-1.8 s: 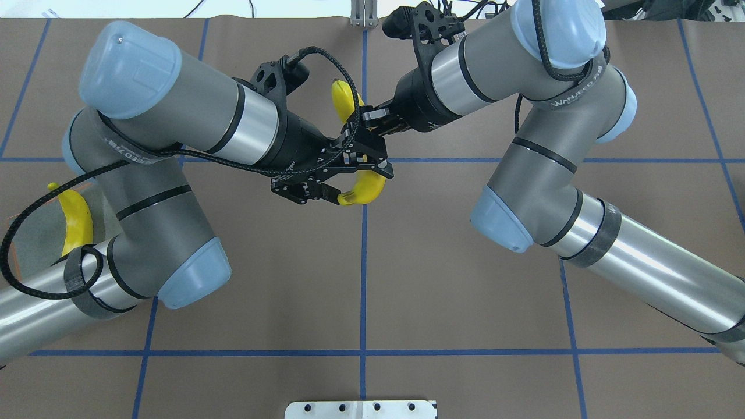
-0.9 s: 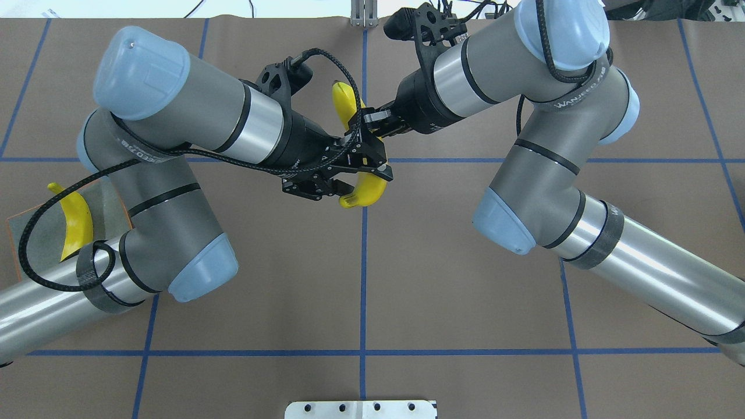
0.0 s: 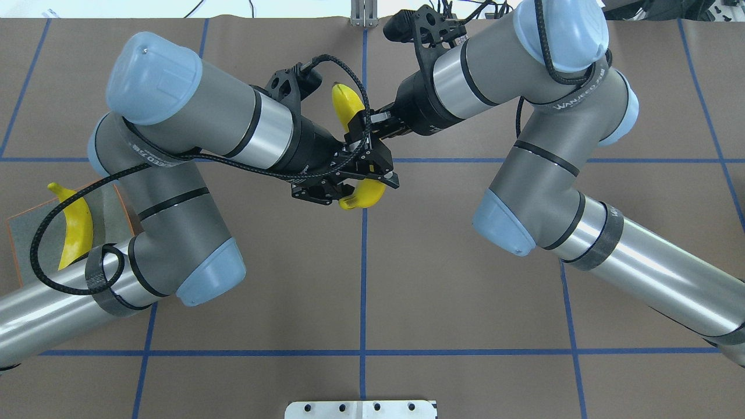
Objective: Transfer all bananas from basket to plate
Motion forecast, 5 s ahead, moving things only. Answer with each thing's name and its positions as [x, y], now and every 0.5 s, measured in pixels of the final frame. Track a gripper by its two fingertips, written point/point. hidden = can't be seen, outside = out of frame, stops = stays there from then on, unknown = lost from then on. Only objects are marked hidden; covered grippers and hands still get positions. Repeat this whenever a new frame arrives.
yellow banana: [361, 149] [360, 150] [359, 151] [359, 151] [358, 152] [355, 153] [345, 162] [291, 163] [229, 166] [178, 178] [137, 197]
robot's left gripper: [365, 197]/[395, 182] [371, 197]/[392, 186] [372, 197]/[391, 186] [372, 198]/[391, 186] [371, 198]/[390, 186] [369, 199]/[388, 187] [361, 207]/[380, 196] [315, 212]/[333, 200] [243, 213]/[263, 203] [175, 226]/[198, 221] [120, 251]/[144, 248]
robot's right gripper: [349, 143]/[367, 140] [349, 144]/[368, 140] [348, 144]/[367, 141] [336, 139]/[380, 137] [338, 137]/[382, 135] [352, 120]/[396, 121] [370, 91]/[414, 95] [418, 70]/[460, 79] [471, 85]/[512, 86] [511, 105]/[554, 100] [525, 114]/[568, 108]

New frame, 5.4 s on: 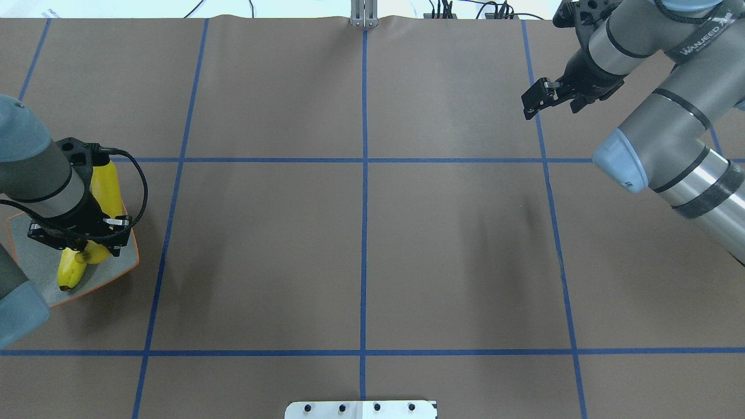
yellow banana: [104, 212] [99, 215] [97, 218] [88, 236] stops
robot's left gripper: [93, 254]/[117, 252] [83, 253]/[106, 253] [73, 254]/[99, 254] [51, 250]/[105, 250] [60, 211]/[117, 210] [79, 178]/[137, 177] [97, 169]/[155, 168] [111, 168]/[168, 167] [119, 170]/[176, 170] [124, 170]/[181, 169] [128, 169]/[184, 169]
robot's right gripper: [527, 116]/[569, 110] [527, 117]/[569, 110] [526, 117]/[568, 111] [526, 117]/[568, 110] [570, 107]/[611, 96] [660, 105]/[700, 89] outside outside outside outside outside

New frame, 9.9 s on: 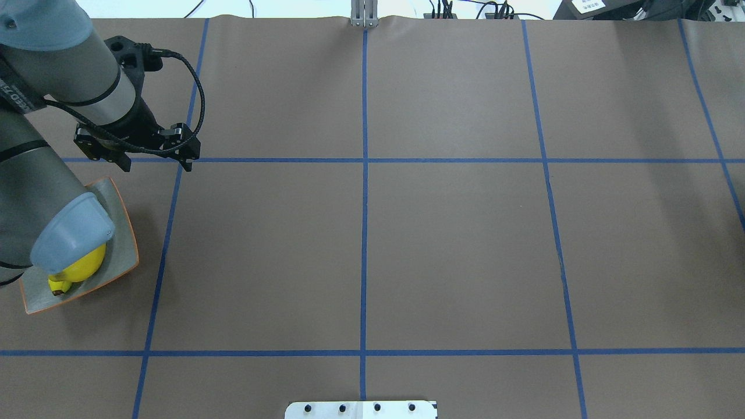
yellow banana: hidden [701, 80] [613, 94] [511, 111] [437, 129] [390, 142] [369, 146] [373, 153] [379, 172] [369, 185] [365, 189]
robot's left gripper: [131, 167]/[187, 167] [131, 167]/[187, 166] [158, 153]/[211, 149] [202, 143]/[250, 139] [259, 154]/[297, 153] [284, 168]/[319, 166] [298, 176]/[334, 174] [307, 165]/[345, 162] [309, 148]/[347, 144] [322, 160]/[360, 157] [330, 173]/[368, 170]
robot's right gripper: outside [695, 56]/[718, 53] [576, 46]/[597, 52] [491, 64]/[510, 74] [425, 97]/[445, 106] [391, 108]/[410, 121] [383, 110]/[399, 126] [396, 115]/[409, 131] [405, 138]/[417, 153] [389, 146]/[402, 161] [394, 148]/[407, 162]

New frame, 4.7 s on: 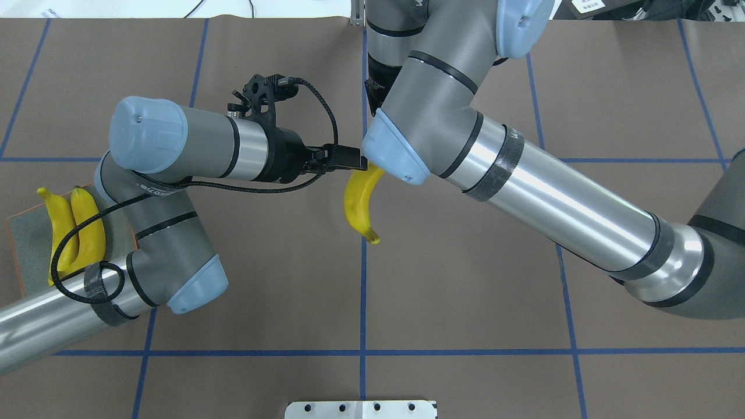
yellow banana: [364, 189] [366, 190] [367, 192] [369, 193] [372, 193] [373, 192] [374, 190] [374, 185] [374, 182] [357, 174] [298, 167]
robot's left gripper: [326, 167]/[364, 164] [334, 177]/[373, 174] [345, 192]/[384, 189] [354, 200]/[393, 198] [361, 201]/[390, 200] [367, 201]/[386, 200] [367, 199]/[386, 198] [366, 199]/[385, 198] [364, 201]/[383, 199] [356, 199]/[375, 196] [293, 189]/[312, 183]
robot's right gripper: [390, 147]/[403, 161] [395, 148]/[407, 163] [393, 149]/[405, 164] [391, 152]/[404, 166] [390, 151]/[403, 166] [391, 153]/[404, 168] [393, 148]/[423, 180] [391, 146]/[427, 183] [385, 138]/[422, 176] [417, 94]/[454, 135] [478, 72]/[518, 110]

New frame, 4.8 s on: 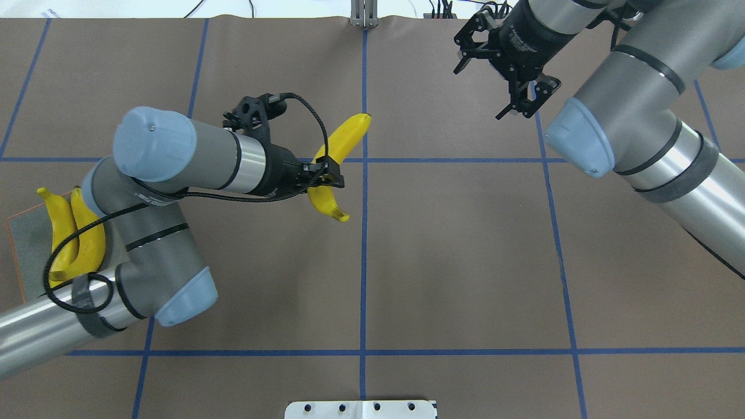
yellow banana: [334, 163] [227, 175] [164, 181] [109, 186] [92, 192] [89, 200] [99, 210] [98, 217] [91, 236] stops
robot's left gripper: [325, 189]/[344, 184] [220, 201]/[238, 192] [138, 211]/[156, 196] [109, 217]/[124, 200] [92, 221]/[107, 202] [92, 227]/[106, 209] [100, 237]/[115, 219] [94, 242]/[113, 219] [81, 249]/[113, 211] [80, 227]/[114, 189] [75, 165]/[120, 137]
robot's right gripper: [458, 76]/[496, 116] [500, 73]/[542, 106] [509, 77]/[552, 106] [508, 80]/[551, 108] [508, 82]/[550, 110] [508, 83]/[551, 111] [510, 85]/[553, 112] [510, 87]/[553, 113] [510, 87]/[552, 113] [530, 85]/[574, 105] [601, 87]/[650, 94]

